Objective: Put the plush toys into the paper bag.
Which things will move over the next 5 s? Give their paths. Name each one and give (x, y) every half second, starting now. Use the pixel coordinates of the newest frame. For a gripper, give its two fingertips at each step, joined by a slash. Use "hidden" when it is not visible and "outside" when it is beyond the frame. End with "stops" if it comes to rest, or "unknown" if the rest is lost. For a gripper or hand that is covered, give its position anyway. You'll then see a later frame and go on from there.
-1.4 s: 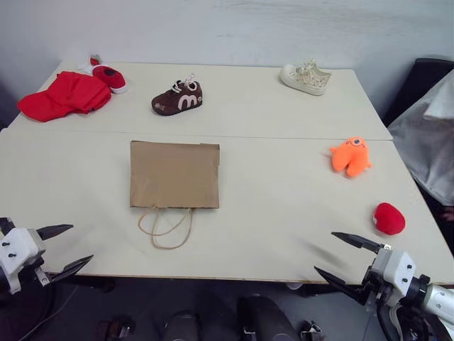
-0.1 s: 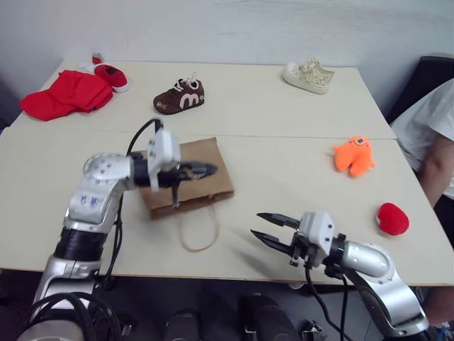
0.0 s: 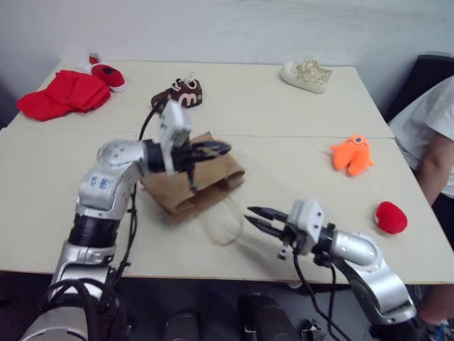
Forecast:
brown paper bag: (192, 178) (193, 173) (194, 169) (198, 170) (201, 174) (203, 176) (206, 176) (205, 175) (205, 173) (210, 173) (210, 174)
orange plush monster: (351, 155) (352, 155) (354, 154) (355, 154) (353, 153) (350, 151) (359, 150) (348, 154) (283, 173) (226, 189) (218, 188)
left gripper: (230, 146)/(231, 148) (219, 114)/(220, 117) (209, 82)/(210, 85) (208, 82)/(209, 85) (224, 103)/(225, 106) (234, 117)/(235, 120) (236, 118)/(236, 121) (235, 116)/(237, 119) (236, 111)/(237, 114) (246, 111)/(248, 114) (248, 115)/(250, 118)
right gripper: (244, 216)/(247, 207) (233, 206)/(235, 200) (221, 196)/(223, 192) (244, 201)/(252, 195) (313, 220)/(337, 208) (354, 204)/(387, 188) (343, 143)/(363, 133) (341, 150)/(344, 146) (280, 172)/(283, 167) (220, 187)/(222, 182) (220, 191)/(224, 183)

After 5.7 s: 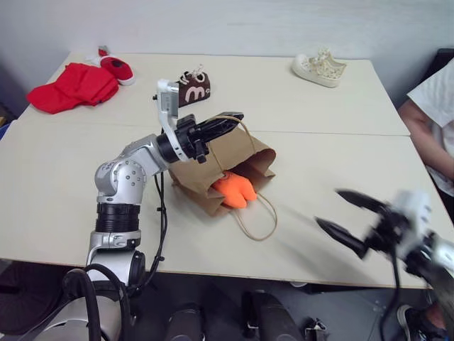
brown paper bag: (221, 171) (221, 169) (220, 170) (216, 170) (211, 169) (210, 167) (212, 165) (215, 165) (218, 164) (243, 143) (225, 143)
orange plush monster: (233, 189) (233, 188) (232, 189) (229, 189) (224, 184) (223, 178) (224, 181) (222, 182) (220, 182) (233, 136) (220, 143)
red plush toy: hidden (405, 216) (406, 210) (336, 189) (240, 169) (225, 155) (219, 161) (221, 164) (222, 164) hidden hidden
left gripper: (242, 113)/(243, 116) (235, 109)/(236, 112) (236, 110)/(237, 113) (235, 108)/(237, 111) (238, 106)/(239, 109) (240, 105)/(241, 108) (236, 102)/(237, 105) (233, 103)/(235, 106) (236, 104)/(237, 107) (204, 43)/(206, 44) (223, 80)/(228, 85)
right gripper: (316, 219)/(336, 191) (367, 229)/(386, 213) (385, 214)/(393, 206) (322, 191)/(325, 186) (229, 173)/(233, 169) (222, 161)/(230, 155) (236, 174)/(254, 165) (265, 207)/(275, 201) (244, 196)/(247, 194) (293, 89)/(295, 87) (293, 115)/(292, 109)

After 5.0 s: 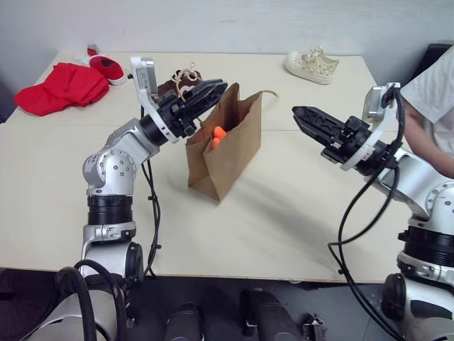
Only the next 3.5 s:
brown paper bag: (225, 143) (220, 145) (212, 146) (204, 147) (212, 145) (217, 145) (221, 166) (226, 193)
orange plush monster: (220, 143) (216, 146) (210, 150) (204, 153) (206, 150) (206, 148) hidden hidden
left gripper: (223, 80)/(228, 85) (193, 101)/(205, 108) (161, 124)/(178, 133) (130, 146)/(151, 158) (169, 148)/(195, 164) (193, 149)/(212, 159) (193, 169)/(196, 171) (189, 190)/(192, 193)
right gripper: (293, 115)/(292, 109) (279, 141)/(280, 133) (259, 163)/(261, 155) (238, 185)/(242, 178) (215, 180)/(217, 178) (212, 185)/(213, 182) (271, 200)/(272, 197) (335, 212)/(336, 210)

